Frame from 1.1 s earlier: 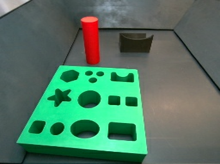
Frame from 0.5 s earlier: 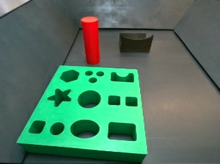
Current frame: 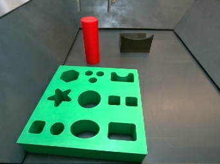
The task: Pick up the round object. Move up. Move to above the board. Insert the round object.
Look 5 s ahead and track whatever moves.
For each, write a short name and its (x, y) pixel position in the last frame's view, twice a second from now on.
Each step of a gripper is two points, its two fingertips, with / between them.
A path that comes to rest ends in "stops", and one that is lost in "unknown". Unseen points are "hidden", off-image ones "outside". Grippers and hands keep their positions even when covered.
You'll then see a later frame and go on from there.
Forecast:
red cylinder: (91, 40) (91, 40) (91, 40) (90, 40) (89, 39) (89, 32) (89, 25) (83, 16) (86, 3) (86, 6) (85, 13)
gripper: (108, 12)/(83, 11) (106, 20)/(79, 19) (105, 30)/(80, 29) (99, 32)/(87, 31) (97, 31)/(85, 30) (97, 30)/(86, 30) (97, 15)/(84, 15) (90, 2)/(76, 2) outside outside outside

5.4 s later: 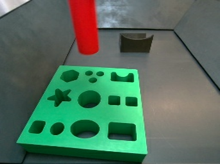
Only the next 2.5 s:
red cylinder: (84, 19) (75, 36) (80, 53) (82, 67) (85, 71) (82, 78)
gripper: outside (79, 14)/(60, 15) (92, 33)/(72, 33) (87, 54)/(67, 54) (96, 56)/(76, 56) (87, 63)/(68, 62)

